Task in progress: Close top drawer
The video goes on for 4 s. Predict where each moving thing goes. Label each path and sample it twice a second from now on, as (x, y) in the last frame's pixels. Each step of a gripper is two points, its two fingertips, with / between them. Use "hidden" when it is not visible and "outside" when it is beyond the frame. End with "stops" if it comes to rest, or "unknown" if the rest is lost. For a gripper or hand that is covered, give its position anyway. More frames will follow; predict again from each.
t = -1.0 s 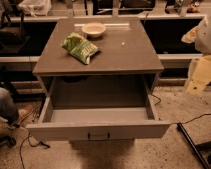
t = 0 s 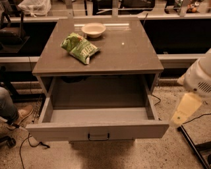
gray top drawer with black handle: (99, 108) (99, 108) (99, 108) (99, 98) (99, 95) (99, 95) (99, 95) (99, 90) (99, 85)
robot gripper with yellow fingers: (170, 121)/(175, 127) (161, 138)/(166, 143) (157, 144)/(161, 149) (144, 136)/(148, 141) (140, 134)/(144, 139) (138, 128)/(142, 133) (133, 121)/(136, 125) (130, 113)/(133, 118) (129, 106)/(132, 111)

